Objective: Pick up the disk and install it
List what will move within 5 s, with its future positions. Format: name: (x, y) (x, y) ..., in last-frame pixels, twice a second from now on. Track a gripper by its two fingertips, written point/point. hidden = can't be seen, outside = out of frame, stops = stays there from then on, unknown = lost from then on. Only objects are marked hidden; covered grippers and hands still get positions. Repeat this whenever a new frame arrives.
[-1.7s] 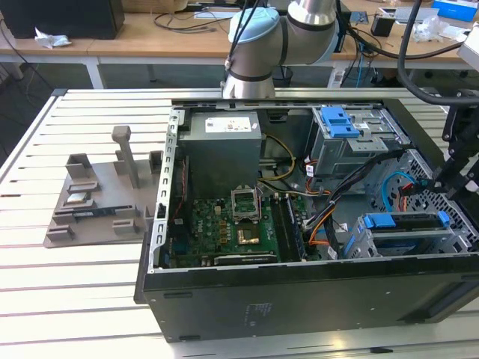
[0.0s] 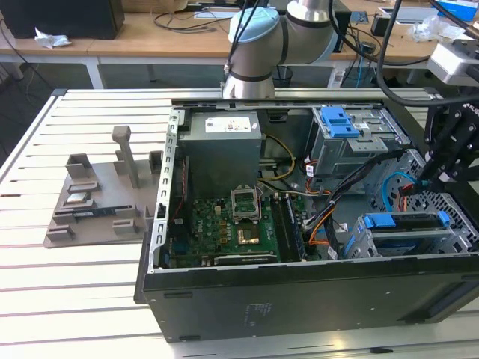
black SATA power connector with red and orange wires: (410, 191) (410, 190) (410, 190) (409, 190) (409, 190) (409, 193) (409, 198) (412, 204) (414, 207) (415, 209) (416, 210)
gripper: (423, 177)/(433, 191) (427, 182)/(430, 186) (427, 183)/(430, 187) (428, 186)/(430, 189) (427, 187)/(430, 191) (425, 190)/(427, 194) (426, 196)/(428, 200) (426, 202)/(429, 206) (426, 206)/(428, 210) (425, 208)/(427, 212) (424, 209)/(427, 213)

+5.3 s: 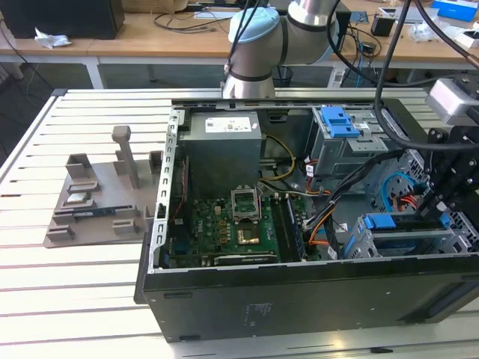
gripper: (425, 211)/(427, 215) (423, 208)/(426, 213) (424, 209)/(427, 213) (425, 212)/(427, 216) (424, 212)/(426, 217) (422, 210)/(428, 219) (431, 202)/(434, 206) (445, 187)/(445, 188) (449, 182)/(449, 183) (449, 182)/(449, 183) (443, 175)/(454, 192)

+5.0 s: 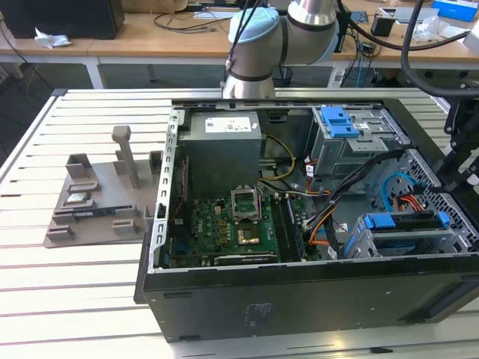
blue SATA data cable: (397, 188) (396, 188) (396, 189) (396, 190) (396, 191) (395, 194) (395, 196) stops
gripper: (443, 175)/(454, 192) (415, 180)/(425, 195) (415, 179)/(424, 195) (418, 185)/(420, 188) (419, 191)/(421, 195) (418, 199)/(420, 203) (417, 203)/(419, 207) (414, 206)/(417, 210) (412, 208)/(415, 212) stops

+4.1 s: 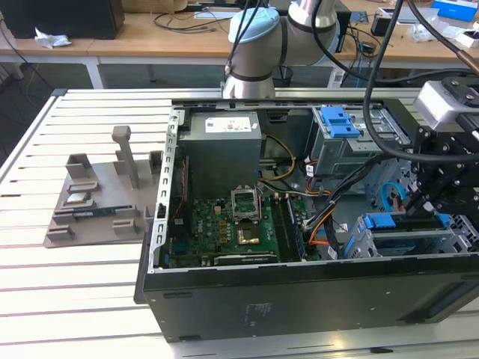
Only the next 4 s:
gripper: (412, 209)/(414, 213) (410, 210)/(412, 214) (410, 210)/(412, 214) (412, 209)/(415, 213) (411, 210)/(413, 214) (410, 211)/(412, 215) (410, 211)/(412, 216) (411, 206)/(416, 215) (422, 193)/(422, 194)

